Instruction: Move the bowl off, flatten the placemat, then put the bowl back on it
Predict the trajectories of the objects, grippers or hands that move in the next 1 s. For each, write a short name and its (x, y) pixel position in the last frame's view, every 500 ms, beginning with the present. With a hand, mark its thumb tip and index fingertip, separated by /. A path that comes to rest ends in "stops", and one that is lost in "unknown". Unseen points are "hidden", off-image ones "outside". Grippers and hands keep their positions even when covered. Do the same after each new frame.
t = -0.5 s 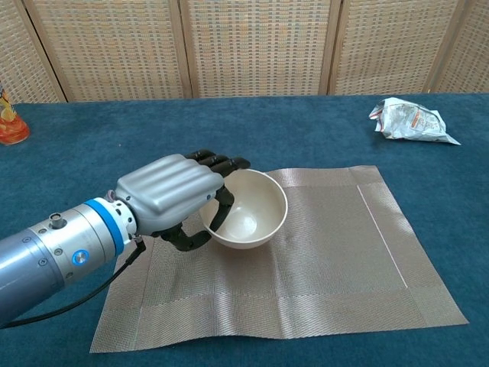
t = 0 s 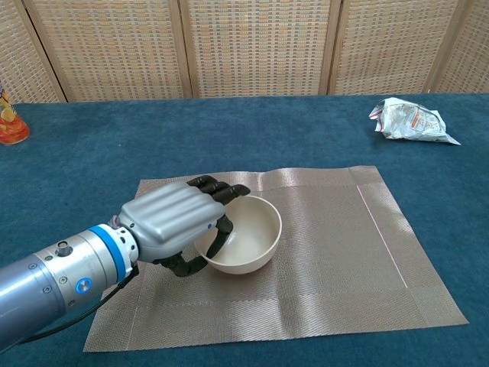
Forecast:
cream bowl: (238, 234) (229, 238) (223, 245)
silver robot hand: (204, 261)/(209, 256) (190, 267)/(241, 201) (142, 239)/(195, 154)

